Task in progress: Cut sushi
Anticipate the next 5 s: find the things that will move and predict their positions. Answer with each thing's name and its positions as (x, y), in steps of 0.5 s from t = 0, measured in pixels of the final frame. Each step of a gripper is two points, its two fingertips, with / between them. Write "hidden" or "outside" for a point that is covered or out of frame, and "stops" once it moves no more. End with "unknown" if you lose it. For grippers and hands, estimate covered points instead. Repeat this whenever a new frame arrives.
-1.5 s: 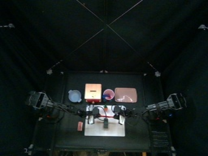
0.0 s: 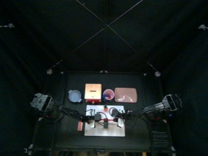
red knife: (106, 120) (106, 120) (107, 120) (107, 120) (107, 119) (107, 120) (106, 122) (106, 123) stops
left gripper: (101, 120)/(101, 119) (101, 120)/(101, 119) (102, 121)/(102, 120) (102, 121)/(102, 119) (102, 120)/(102, 119) (101, 120)/(101, 119) (101, 123)/(101, 121) (101, 124)/(101, 122) stops
right gripper: (113, 120)/(113, 121) (113, 120)/(113, 121) (113, 120)/(113, 121) (113, 120)/(113, 121) (113, 119)/(113, 120) (113, 120)/(113, 121) (113, 122)/(113, 123) (113, 123)/(113, 124) stops

